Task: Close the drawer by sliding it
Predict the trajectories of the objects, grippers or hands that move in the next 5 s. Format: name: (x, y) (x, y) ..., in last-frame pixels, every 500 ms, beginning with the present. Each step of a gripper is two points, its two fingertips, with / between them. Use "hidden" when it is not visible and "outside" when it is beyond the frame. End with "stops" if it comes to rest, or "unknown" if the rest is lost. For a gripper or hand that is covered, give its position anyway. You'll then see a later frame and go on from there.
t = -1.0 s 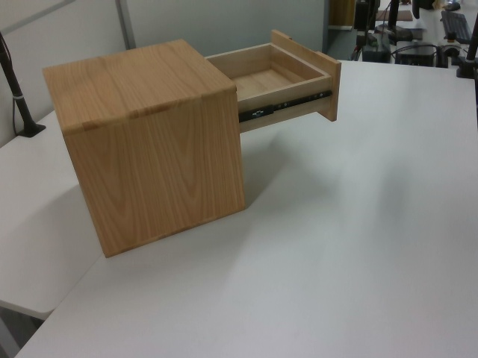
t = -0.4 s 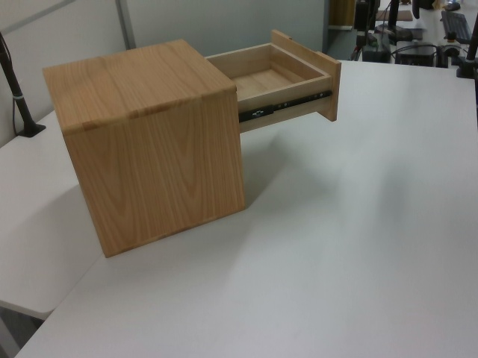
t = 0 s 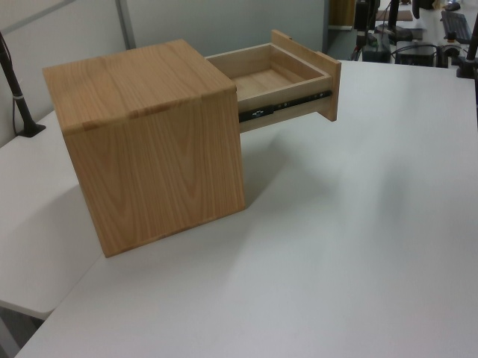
wooden drawer: (270, 82) (270, 82) (270, 82) (270, 82) (270, 82) (266, 83) (250, 87) (227, 93) (205, 98) hidden hidden
gripper: (370, 30)/(362, 45) (368, 30)/(369, 45) (362, 33)/(368, 47) (354, 46)/(356, 49) (337, 58)/(337, 58) (316, 64)/(317, 64) (298, 73)/(298, 73) (274, 74)/(274, 74) (251, 77)/(251, 77) (236, 82)/(236, 83) (225, 83)/(225, 83)

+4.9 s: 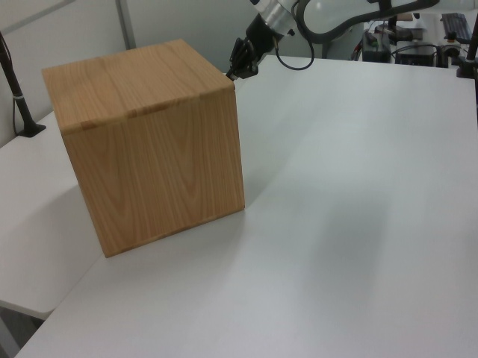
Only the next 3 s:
gripper: (225, 83)/(225, 83) (227, 74)/(227, 74) (281, 65)/(281, 65) (342, 54)/(342, 54) (353, 55)/(353, 55) (356, 51)/(355, 55) (359, 40)/(356, 53)

